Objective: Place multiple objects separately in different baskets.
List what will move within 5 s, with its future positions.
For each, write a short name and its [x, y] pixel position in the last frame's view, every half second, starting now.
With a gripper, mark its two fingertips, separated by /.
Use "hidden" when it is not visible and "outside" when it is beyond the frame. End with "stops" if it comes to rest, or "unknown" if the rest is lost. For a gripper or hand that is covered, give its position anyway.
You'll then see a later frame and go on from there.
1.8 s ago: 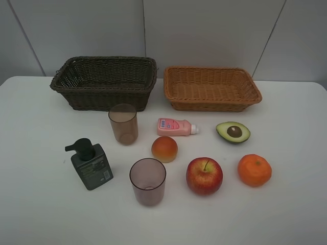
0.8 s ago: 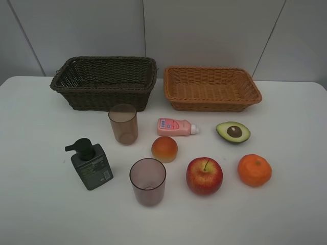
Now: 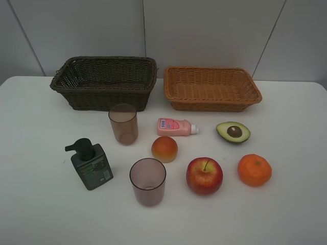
gripper: outside [288, 123]/[295, 118] [275, 134]/[284, 128] [262, 146]/[273, 139] [250, 157]/[262, 149] [247, 165]/[260, 154] [244, 171]/[259, 159] [242, 171]/[259, 159] [241, 175]/[261, 161] [240, 180]/[263, 163] [241, 181]/[264, 164]

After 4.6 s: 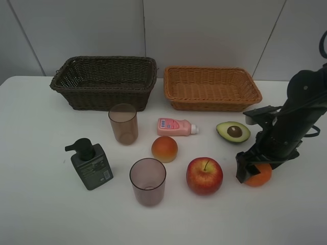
orange: [254, 170] [256, 170] [257, 170] [257, 169] [256, 153] [252, 121] [248, 88] [243, 70] [234, 76] [228, 80] [227, 87]
gripper: [240, 181]/[263, 163] [242, 182]/[264, 164] [243, 182]/[265, 165] [243, 181]/[265, 164] [241, 165]/[264, 149] [237, 132]/[260, 117] [233, 98]/[256, 85] [227, 78]/[250, 66] [221, 84]/[241, 72] [216, 87]/[236, 76] [216, 86]/[237, 76]

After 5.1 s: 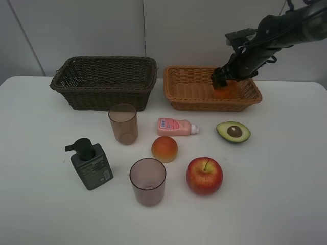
gripper: [216, 86]/[237, 76] [215, 86]/[238, 76] [221, 77]/[243, 66] [228, 86]/[250, 75] [231, 116]/[250, 102] [225, 131]/[240, 118] [224, 135]/[240, 122] [224, 139]/[239, 125] [225, 141]/[239, 126] stops

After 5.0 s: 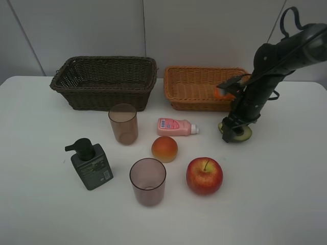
avocado half: [236, 131] [241, 126] [246, 121] [249, 96] [236, 67] [218, 58] [209, 67] [208, 71] [204, 78] [199, 85] [199, 84]
gripper: [226, 141]/[239, 126] [231, 136]/[244, 120] [237, 131]/[249, 115] [239, 106]/[252, 92] [225, 75]/[240, 63] [207, 65]/[223, 54] [199, 73]/[216, 64] [197, 77]/[215, 68] [195, 78]/[215, 69] [194, 79]/[215, 68] [197, 74]/[217, 61]

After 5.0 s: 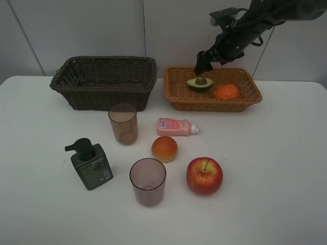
gripper: [197, 73]/[217, 61] [196, 75]/[216, 62] [206, 106]/[226, 93] [203, 153]/[222, 139] [194, 173]/[214, 155] [193, 175]/[211, 155] [196, 178]/[211, 157] [197, 184]/[211, 160] [197, 188]/[211, 164] [197, 194]/[210, 167] [197, 195]/[210, 168]

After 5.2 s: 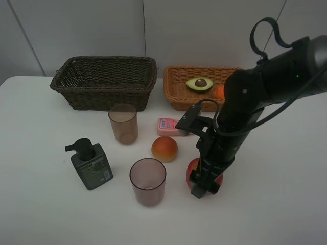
red apple: [204, 176] [204, 177] [205, 176] [208, 163] [212, 132] [218, 82] [226, 61] [230, 60] [233, 60] [231, 71] [228, 80]
gripper: [197, 196]/[210, 168] [199, 193]/[210, 168] [199, 193]/[211, 168] [202, 180]/[214, 155] [206, 148]/[219, 125] [209, 92]/[226, 76] [216, 69]/[234, 56] [220, 69]/[238, 56] [224, 68]/[241, 56] [224, 71]/[243, 59] [223, 73]/[243, 61]

